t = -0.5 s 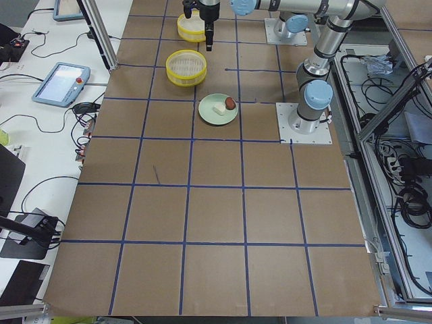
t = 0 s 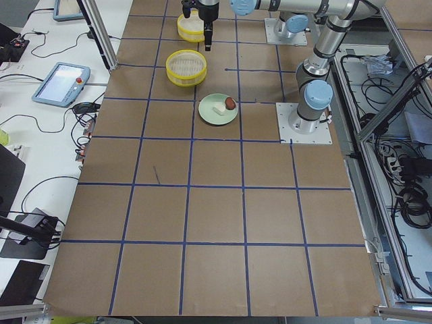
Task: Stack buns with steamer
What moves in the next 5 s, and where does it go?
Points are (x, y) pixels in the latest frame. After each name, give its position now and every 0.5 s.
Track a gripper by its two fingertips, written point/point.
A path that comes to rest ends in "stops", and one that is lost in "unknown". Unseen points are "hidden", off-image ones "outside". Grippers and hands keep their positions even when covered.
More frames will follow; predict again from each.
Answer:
white bun: (219, 109) (219, 109) (219, 109) (219, 109) (220, 109) (216, 106) (206, 97) (200, 83) (194, 69) (191, 64) (190, 67)
right gripper: (208, 51)/(208, 46) (212, 70)/(213, 65) (217, 88)/(218, 84) (218, 104)/(221, 100) (218, 111)/(221, 107) (214, 108)/(217, 104) (204, 97)/(206, 94) (198, 83)/(201, 80) (193, 69)/(195, 66) (191, 64)/(192, 60) (191, 66)/(192, 61)

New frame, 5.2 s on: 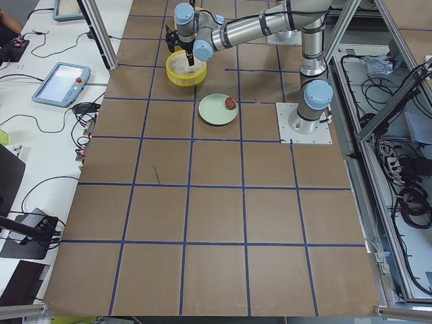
brown bun: (230, 103) (230, 103) (230, 103) (230, 104) (228, 101) (213, 84) (199, 67) (191, 59) (186, 54) (181, 50) (181, 50)
yellow steamer tier: (194, 22) (186, 27) (179, 32) (181, 45) (183, 56) (184, 57) stops
right gripper: (191, 66)/(192, 61) (207, 87)/(209, 82) (221, 105)/(224, 101) (225, 107)/(228, 102) (225, 105)/(228, 100) (211, 88)/(214, 82) (197, 71)/(200, 65) (191, 61)/(193, 56) (187, 54)/(188, 49) (187, 47)/(188, 42) (199, 45)/(200, 40)
left gripper: (193, 9)/(193, 7) (188, 15)/(188, 12) (185, 21)/(185, 17) (187, 35)/(187, 31) (190, 45)/(190, 42) (190, 41)/(190, 38) (191, 38)/(191, 34) outside outside outside outside

